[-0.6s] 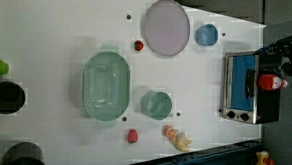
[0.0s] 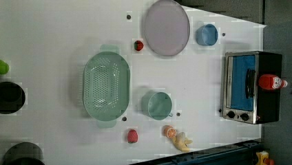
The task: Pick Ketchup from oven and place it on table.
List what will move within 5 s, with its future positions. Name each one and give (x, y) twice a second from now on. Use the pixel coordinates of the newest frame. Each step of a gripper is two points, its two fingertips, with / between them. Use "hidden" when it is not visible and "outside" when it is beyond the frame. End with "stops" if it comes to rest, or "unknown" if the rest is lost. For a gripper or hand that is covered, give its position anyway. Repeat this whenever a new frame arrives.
red ketchup bottle: (271, 82) (271, 82) (271, 82) (272, 82) (275, 82) (279, 82) hidden hidden (226, 76) (200, 85) (186, 87)
black robot gripper: outside outside outside (279, 71)/(279, 92) (277, 71)/(277, 92) (280, 73)/(280, 90) outside outside (216, 69)/(229, 83) (195, 75)/(207, 90) (199, 72)/(212, 88)

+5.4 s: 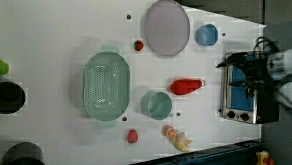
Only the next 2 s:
black robot gripper: (216, 67)/(229, 84) (234, 64)/(247, 82) (253, 60)/(265, 81) (267, 58)/(279, 80) (272, 58)/(284, 80)

